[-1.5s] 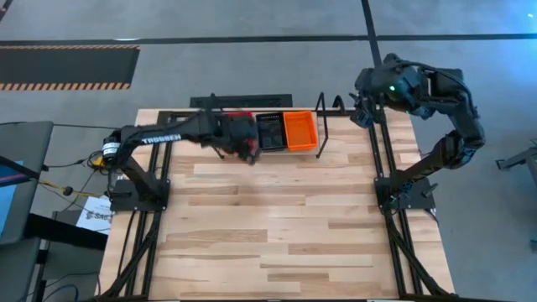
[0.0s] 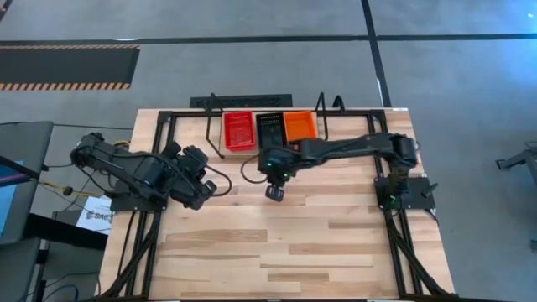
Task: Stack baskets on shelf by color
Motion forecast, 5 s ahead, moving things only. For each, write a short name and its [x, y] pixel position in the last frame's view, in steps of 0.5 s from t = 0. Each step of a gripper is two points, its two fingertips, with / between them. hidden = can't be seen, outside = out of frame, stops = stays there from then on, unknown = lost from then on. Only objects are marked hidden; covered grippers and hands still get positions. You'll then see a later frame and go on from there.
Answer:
robot's left gripper: [206, 163]/[206, 163] [206, 164]/[206, 164] [206, 163]/[206, 163] [206, 163]/[206, 163] [206, 163]/[206, 163] [206, 163]/[206, 163] [206, 163]/[206, 163] [206, 163]/[206, 163] [206, 163]/[206, 163] [206, 165]/[206, 165] [192, 183]/[192, 183]
robot's right gripper: [268, 183]/[268, 183] [268, 169]/[268, 169] [269, 161]/[269, 161] [266, 160]/[266, 160] [263, 162]/[263, 162] [262, 161]/[262, 161] [262, 153]/[262, 152] [274, 165]/[274, 165] [286, 156]/[286, 156] [289, 151]/[289, 151] [328, 147]/[328, 147]

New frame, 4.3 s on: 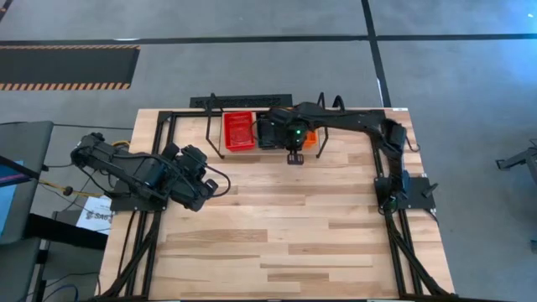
robot's left gripper: [206, 163]/[206, 163] [194, 173]/[194, 173] [201, 193]/[201, 193] [224, 188]/[224, 188] [225, 183]/[225, 183] [216, 185]/[216, 185] [224, 181]/[224, 181] [211, 188]/[211, 188] [210, 181]/[210, 181] stops
robot's right gripper: [290, 151]/[290, 151] [306, 144]/[306, 144] [338, 183]/[338, 182] [337, 199]/[337, 199] [347, 189]/[347, 189] [339, 183]/[339, 183] [339, 183]/[339, 182] [343, 184]/[342, 182] [338, 189]/[337, 187] stops

